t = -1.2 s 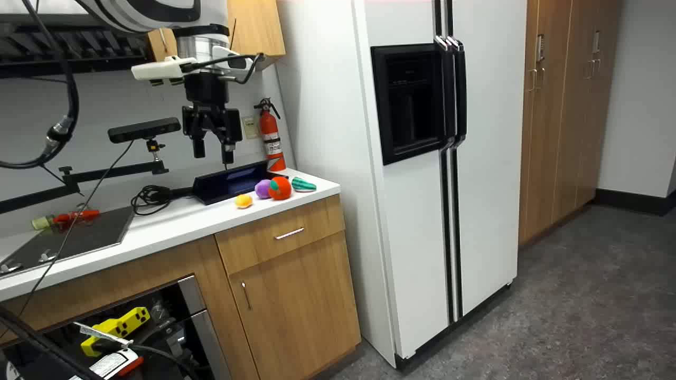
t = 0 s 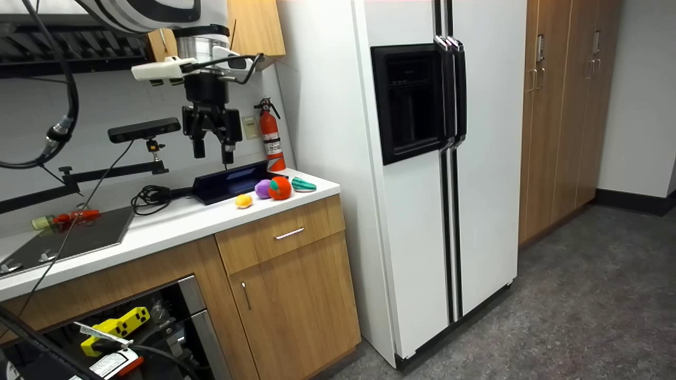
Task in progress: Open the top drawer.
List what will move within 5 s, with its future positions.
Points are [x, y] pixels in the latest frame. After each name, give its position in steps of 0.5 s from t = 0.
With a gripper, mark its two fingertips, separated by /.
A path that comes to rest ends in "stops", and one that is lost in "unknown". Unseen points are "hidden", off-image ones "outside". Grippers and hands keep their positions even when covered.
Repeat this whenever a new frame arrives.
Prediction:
gripper: [228, 162]/[202, 157] [228, 162]/[202, 157] [244, 166]/[218, 163] [280, 175]/[253, 174] [296, 179]/[270, 178] [298, 181]/[272, 180] [317, 200]/[292, 195] [324, 213]/[300, 207] [313, 220]/[290, 212] [317, 220]/[294, 212] [320, 231]/[298, 221]

